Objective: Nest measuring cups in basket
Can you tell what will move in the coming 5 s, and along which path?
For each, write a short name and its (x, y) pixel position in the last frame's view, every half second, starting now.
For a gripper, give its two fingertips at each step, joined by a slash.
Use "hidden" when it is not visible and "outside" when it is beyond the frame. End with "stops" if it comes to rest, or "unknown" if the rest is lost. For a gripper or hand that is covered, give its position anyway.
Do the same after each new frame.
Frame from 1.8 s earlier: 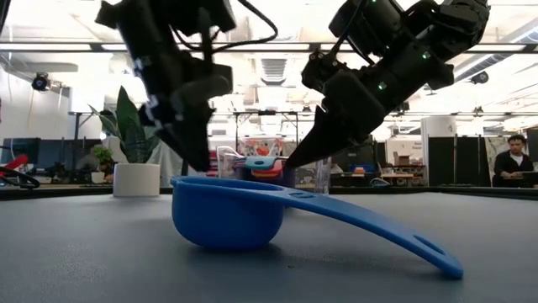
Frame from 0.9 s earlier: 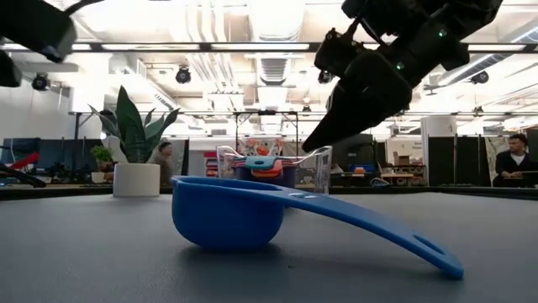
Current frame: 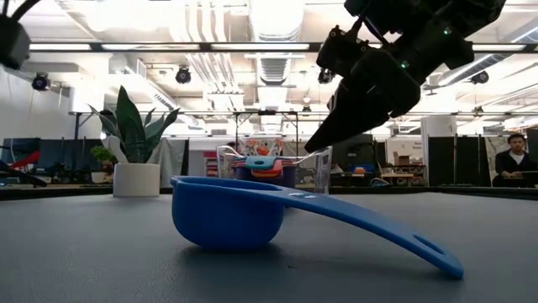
green measuring cup: hidden hidden hidden hidden hidden (34, 128) (103, 123) (233, 114) (261, 145) (262, 149) (264, 153)
robot's left gripper: outside outside outside outside outside outside (155, 94)/(155, 94) (243, 102)/(243, 102) (266, 139)/(266, 139) (263, 149)/(257, 147) (264, 149)/(259, 146)
robot's right gripper: (309, 150)/(309, 150) (310, 152)/(310, 152) (313, 155)/(313, 155) (314, 155)/(313, 155) (314, 156)/(314, 156) (314, 156)/(313, 156) (328, 140)/(328, 140) (366, 129)/(366, 129) (373, 119)/(373, 119) stops

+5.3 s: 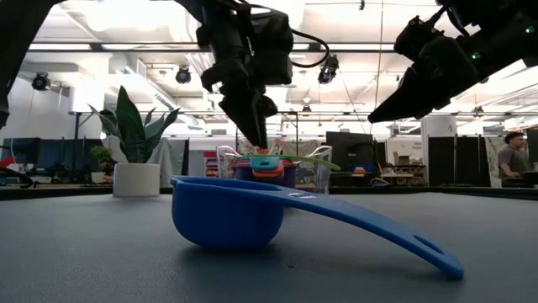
green measuring cup: (274, 162) (274, 162) (274, 162) (277, 162) (293, 162) (292, 162) stops
teal measuring cup: (264, 165) (264, 165) (264, 165) (267, 165) (291, 165) (294, 166) (291, 166) stops
red measuring cup: (266, 169) (266, 169) (266, 169) (269, 169) (290, 169) (293, 170) (289, 170) stops
orange measuring cup: (266, 174) (266, 174) (266, 174) (269, 174) (288, 174) (291, 174) (288, 174) stops
dark purple measuring cup: (266, 185) (266, 185) (266, 185) (268, 185) (282, 185) stops
robot's left gripper: (264, 148)/(259, 145) (229, 146)/(225, 142) (228, 153)/(225, 150) (258, 193)/(258, 193) (292, 173)/(292, 173) (325, 177)/(325, 177) (322, 177)/(322, 177) (272, 174)/(272, 174) (249, 130)/(249, 130) (245, 123)/(236, 112) (253, 146)/(235, 122)
robot's right gripper: (370, 119)/(370, 119) (353, 132)/(353, 132) (328, 158)/(328, 158) (319, 166)/(319, 166) (320, 164)/(320, 164) (319, 163)/(319, 163) (320, 163)/(320, 163) (327, 153)/(327, 153) (353, 134)/(353, 134) (361, 97)/(361, 97) (381, 78)/(381, 78)

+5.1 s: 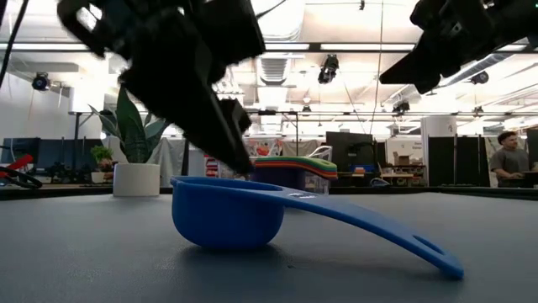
blue measuring cup: (273, 215) (256, 174) (265, 159) (273, 143) (280, 133) (284, 147) (288, 160) stops
robot's left gripper: (248, 167)/(231, 148) (233, 217)/(225, 213) (245, 164)/(245, 164) (281, 113)/(281, 113) (281, 122)/(281, 122) (283, 134)/(283, 134) (284, 143)/(282, 142) (275, 124)/(273, 122) (277, 61)/(276, 58) (259, 36)/(259, 30) (304, 34)/(305, 29)
robot's right gripper: (381, 78)/(381, 79) (380, 79)/(380, 79) (382, 83)/(381, 83) (383, 92)/(383, 93) (384, 100)/(384, 100) (384, 99)/(384, 100) (384, 99)/(384, 99) (387, 105)/(387, 106) (394, 77)/(393, 78) outside outside

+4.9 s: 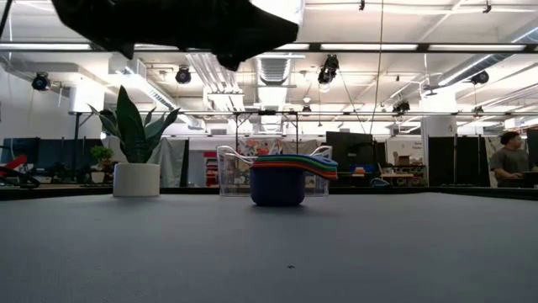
robot's left gripper: (294, 34)/(295, 29) (315, 41)/(316, 36) (314, 42)/(315, 38) (314, 43)/(315, 39) (314, 44)/(315, 40) (313, 46)/(315, 42) (312, 50)/(314, 45) (312, 51)/(314, 46) (311, 52)/(313, 47) (312, 60)/(314, 55) (314, 61)/(316, 57)

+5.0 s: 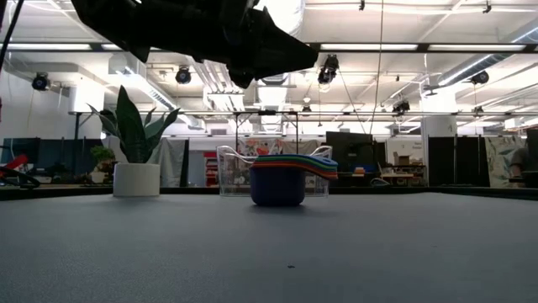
yellow measuring cup: hidden hidden hidden hidden hidden hidden (486, 125) (416, 128) (298, 134) (298, 146) (297, 157)
robot's left gripper: (314, 61)/(316, 57) (314, 62)/(316, 58) (316, 56)/(318, 51) (316, 55)/(318, 50) (316, 54)/(318, 50) (316, 56)/(318, 51) (304, 49)/(305, 44) (237, 61)/(237, 57) (186, 36)/(184, 31) (190, 40)/(189, 36) (193, 48)/(191, 45)
robot's right gripper: outside outside outside outside outside outside outside (343, 90)/(343, 90) (287, 125)/(287, 125) (280, 149)/(279, 149) (282, 103)/(280, 107)

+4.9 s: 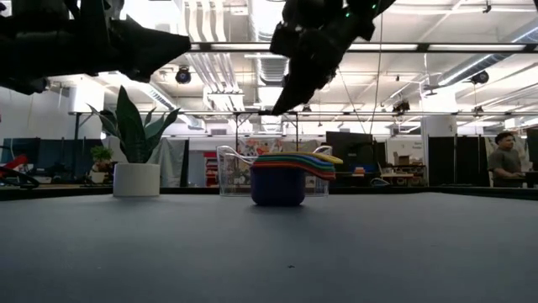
robot's left gripper: (191, 44)/(190, 40) (232, 76)/(232, 75) (277, 120)/(276, 120) (289, 155)/(289, 155) (298, 165)/(298, 165) (305, 163)/(305, 163) (296, 170)/(296, 170) (271, 161)/(271, 161) (286, 142)/(286, 143) (269, 98)/(269, 98) (295, 116)/(296, 126)
robot's right gripper: (278, 113)/(276, 117) (309, 104)/(308, 108) (340, 136)/(339, 139) (333, 157)/(333, 157) (324, 157)/(324, 157) (323, 156)/(323, 156) (324, 153)/(324, 153) (333, 142)/(333, 142) (342, 128)/(342, 128) (350, 139)/(350, 139) (346, 135)/(346, 135)

